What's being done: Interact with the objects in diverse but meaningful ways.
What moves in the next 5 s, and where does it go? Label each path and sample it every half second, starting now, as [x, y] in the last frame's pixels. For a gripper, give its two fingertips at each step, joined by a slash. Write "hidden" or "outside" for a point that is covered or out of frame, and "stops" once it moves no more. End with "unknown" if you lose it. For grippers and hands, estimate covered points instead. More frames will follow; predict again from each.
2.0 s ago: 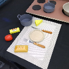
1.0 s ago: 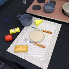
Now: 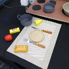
gripper: [27, 9]/[31, 4] [28, 11]/[31, 6] [27, 12]/[31, 8] [24, 16]/[28, 10] [22, 19]/[25, 13] [22, 20]/[25, 14] [22, 22]/[25, 16] [22, 24]/[25, 18] [22, 25]/[25, 19] [22, 25]/[25, 20] [23, 23]/[24, 21]

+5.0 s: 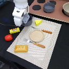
gray two-handled pot: [26, 20] [26, 20] [27, 17] [30, 11] [32, 6] [33, 3] [34, 0] [34, 0] [36, 1] [37, 1] [37, 2]
gripper: [23, 23]/[24, 21] [23, 23]/[23, 23] [25, 22]/[25, 22] [28, 15]/[28, 15] [28, 7]/[29, 6] [31, 2]/[31, 2] outside outside [36, 0]/[36, 0] [36, 2]/[36, 2] [36, 3]/[36, 3]

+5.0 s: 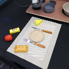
gray two-handled pot: [37, 2] [37, 4] [37, 4] stops
gripper: [36, 3]/[36, 3] [36, 5]/[36, 5] [36, 7]/[37, 4] [37, 2]/outside outside [42, 1]/outside [41, 11]/[45, 6] [40, 18]/[43, 12] [40, 20]/[41, 14] [39, 22]/[39, 16] [38, 24]/[38, 18]

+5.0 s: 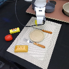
yellow cheese wedge: [38, 22] [38, 22] [38, 23] [40, 18] [43, 12] [47, 6] [48, 5] [49, 4] [49, 3] [49, 5] [48, 6]
gripper: [38, 24]/[38, 18] [38, 25]/[37, 20] [38, 25]/[37, 20] [41, 22]/[41, 19] [47, 13]/[45, 10] [49, 6]/[48, 4] [50, 4]/[48, 2] [51, 3]/[49, 0] [51, 4]/[49, 1] [53, 4]/outside outside

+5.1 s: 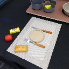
gripper: outside outside [53, 2]/outside [51, 5]/[48, 0] [48, 9]/[46, 3] [42, 14]/[42, 8] [36, 19]/[37, 13] [30, 24]/[32, 16] [27, 25]/[29, 18] [24, 27]/[27, 19] [21, 27]/[24, 20]

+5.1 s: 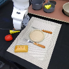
yellow butter box: [15, 31] [15, 31] [15, 31] [15, 31] [15, 31] [15, 31] [15, 31] [15, 30] [15, 29] [18, 27] [22, 25]
gripper: [20, 27]/[23, 20] [19, 29]/[21, 22] [19, 30]/[20, 22] [18, 30]/[17, 23] [16, 31]/[16, 23] [15, 31]/[15, 24] [15, 32]/[15, 25] [15, 31]/[15, 26] [15, 30]/[15, 27] [19, 27]/[18, 24] [23, 24]/[23, 21]

